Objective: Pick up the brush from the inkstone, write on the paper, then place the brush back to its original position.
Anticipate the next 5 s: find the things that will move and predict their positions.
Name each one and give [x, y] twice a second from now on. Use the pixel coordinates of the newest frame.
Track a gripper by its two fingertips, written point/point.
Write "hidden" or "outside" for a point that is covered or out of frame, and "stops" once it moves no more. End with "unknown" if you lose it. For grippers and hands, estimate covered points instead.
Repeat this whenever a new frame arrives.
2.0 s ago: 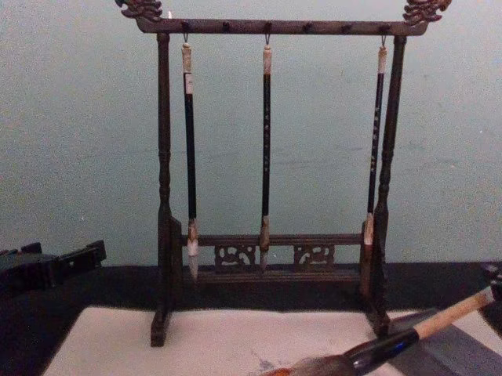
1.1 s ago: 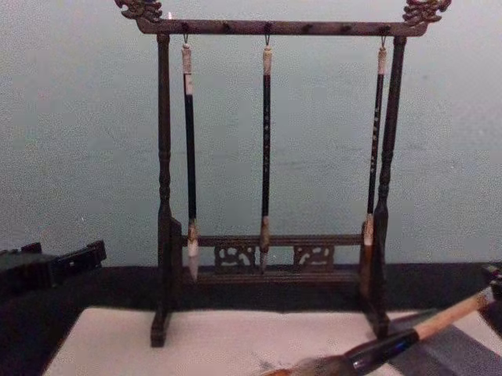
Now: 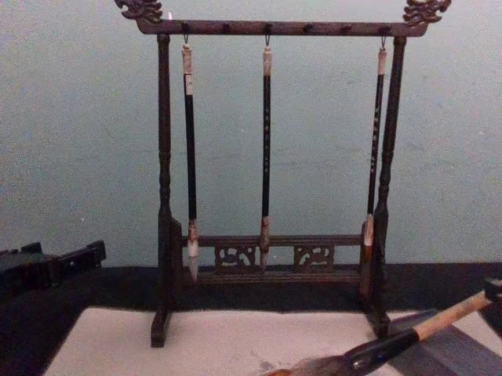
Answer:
robot's right gripper: [491, 281]/outside [481, 289]/outside [482, 293]/outside [488, 281]/outside [483, 271]/outside [483, 274]/outside [471, 279]/[491, 324] [459, 278]/[479, 323] [460, 277]/[480, 323] [461, 278]/[481, 323] [465, 270]/[480, 317]

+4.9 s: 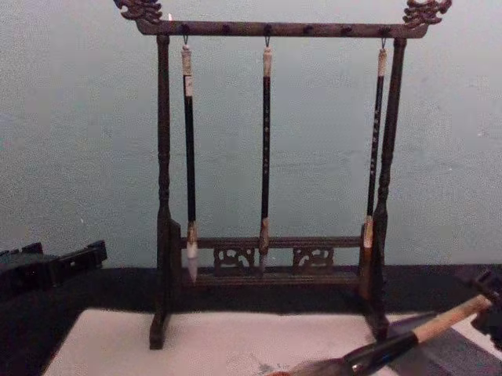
large calligraphy brush with wooden handle: [393, 346] [391, 351] [391, 352] [392, 352] [393, 351] [394, 350] [393, 349] [391, 346] [376, 337] [362, 327] [361, 312]
robot's right gripper: [464, 274]/[482, 320] [463, 268]/[474, 318] [459, 274]/[469, 325] [462, 282]/[475, 333] [462, 282]/[475, 334] [462, 289]/[471, 325] [467, 301]/[470, 313] [465, 299]/[468, 309] [436, 279]/[441, 287] [417, 257]/[424, 265] [408, 232]/[416, 237]

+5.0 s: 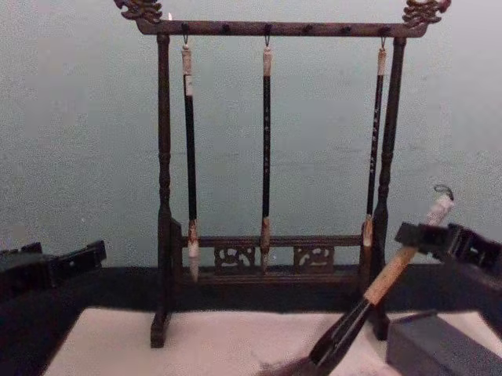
large calligraphy brush with wooden handle: [361, 312] [362, 294] [345, 292] [333, 278] [329, 257] [296, 260] [257, 324] [272, 374] [299, 374] [331, 366] [341, 346]
robot's right gripper: [408, 232]/[416, 237] [400, 205]/[409, 209] [363, 203]/[373, 203] [339, 193]/[349, 188] [336, 160]/[347, 154] [304, 140]/[315, 133] [262, 192]/[274, 184] [278, 253]/[289, 244] [314, 264]/[324, 256] [361, 258]/[370, 251] [375, 232]/[384, 225]

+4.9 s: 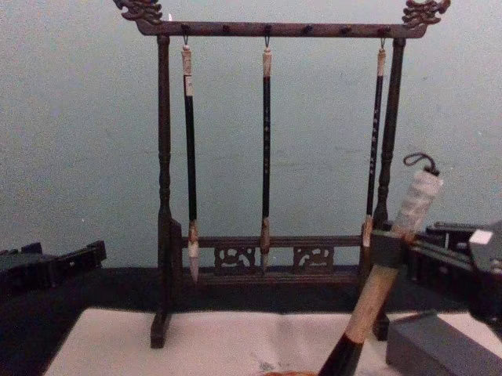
large calligraphy brush with wooden handle: [348, 348] [314, 339] [290, 362] [296, 374] [343, 374] [347, 342] [339, 301] [334, 268] [350, 268] [362, 288] [369, 311]
robot's right gripper: [377, 239]/[386, 232] [336, 206]/[346, 199] [279, 238]/[290, 231] [308, 277]/[317, 270] [374, 263]/[383, 258] [392, 226]/[400, 222] [362, 172]/[371, 171] [370, 152]/[377, 156] [393, 174]/[400, 181] [409, 203]/[415, 212] [426, 241]/[434, 250]

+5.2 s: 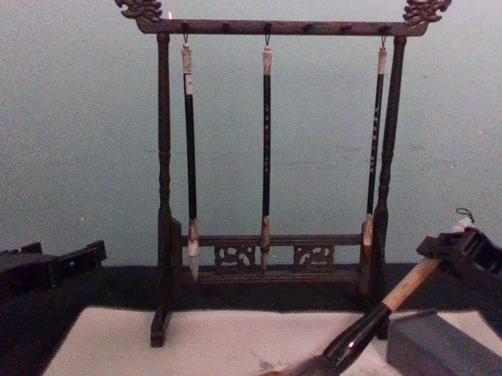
large calligraphy brush with wooden handle: [373, 320] [373, 329] [377, 334] [379, 336] [382, 338] [387, 342] [392, 346] stops
robot's right gripper: [430, 246]/[438, 255] [429, 256]/[436, 266] [435, 271]/[443, 281] [438, 274]/[446, 284] [431, 267]/[449, 289] [437, 267]/[477, 312] [463, 289]/outside [478, 265]/outside [444, 235]/outside [390, 229]/[467, 206] [381, 245]/[456, 216]

